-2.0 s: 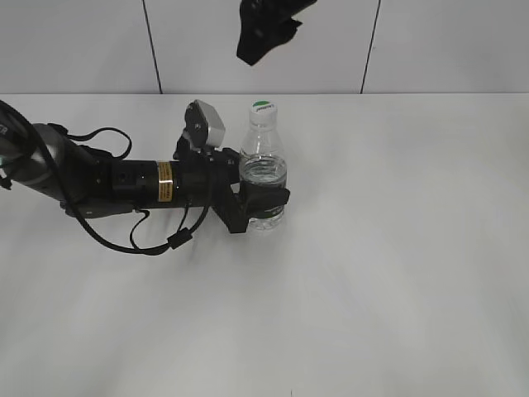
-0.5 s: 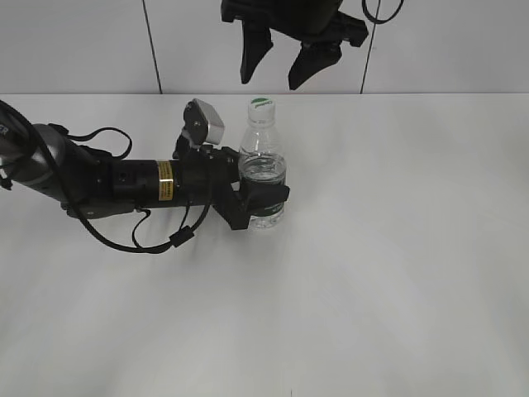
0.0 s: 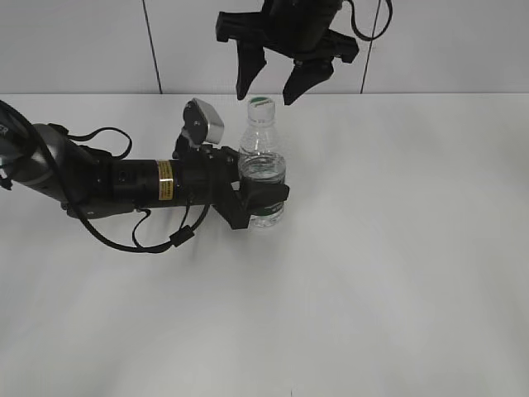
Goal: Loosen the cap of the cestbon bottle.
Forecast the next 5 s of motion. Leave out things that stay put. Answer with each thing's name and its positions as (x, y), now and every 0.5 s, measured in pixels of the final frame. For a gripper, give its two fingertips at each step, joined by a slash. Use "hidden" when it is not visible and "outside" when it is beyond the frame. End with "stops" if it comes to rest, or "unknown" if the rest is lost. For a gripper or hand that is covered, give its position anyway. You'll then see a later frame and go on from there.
white and green bottle cap: (261, 108) (261, 108) (263, 108) (263, 108) (263, 108) (263, 109) (264, 105) (264, 90) (268, 79) (326, 54) (418, 73)
robot's right gripper: (241, 96)/(280, 100) (240, 111)/(279, 113) (247, 113)/(272, 114) (250, 116)/(271, 110) (256, 118)/(269, 105) (261, 119)/(267, 103) (260, 116)/(264, 99) (259, 102)/(264, 85) (262, 86)/(267, 68) (325, 58)/(342, 47) (415, 57)/(435, 55)

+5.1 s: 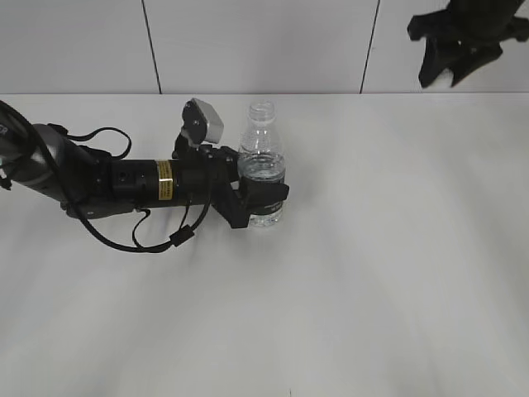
clear water bottle with green label: (262, 165) (262, 165) (262, 165) (262, 165) (262, 165) (260, 162) (255, 156) (252, 152) stops
white and green bottle cap: (440, 78) (446, 121) (451, 165) (455, 187) (458, 195) (457, 202) stops
robot's left gripper: (275, 173)/(287, 190) (275, 172)/(286, 189) (275, 172)/(286, 189) (275, 172)/(286, 189) (275, 172)/(287, 189) (275, 172)/(286, 189) (264, 158)/(279, 173) (261, 157)/(279, 174) (257, 151)/(276, 171) (248, 112)/(270, 134) (211, 30)/(243, 42)
robot's right gripper: (423, 83)/(443, 81) (430, 169)/(450, 171) (435, 186)/(455, 189) (444, 186)/(464, 188) (443, 198)/(467, 200) (443, 183)/(480, 185) (453, 136)/(491, 138) (455, 134)/(493, 136) (455, 135)/(494, 136) (455, 127)/(493, 129) (450, 103)/(488, 106)

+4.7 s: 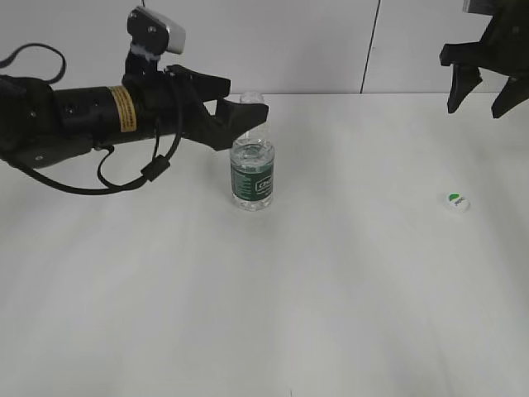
robot's left gripper: (241, 91)/(266, 110) (160, 14)/(199, 23) (40, 105)/(81, 109) outside/(23, 133) outside outside outside outside stops
robot's right gripper: (454, 113)/(492, 116) (450, 103)/(488, 106) (449, 102)/(487, 106) (457, 88)/(496, 91) (494, 72)/outside outside outside outside stops

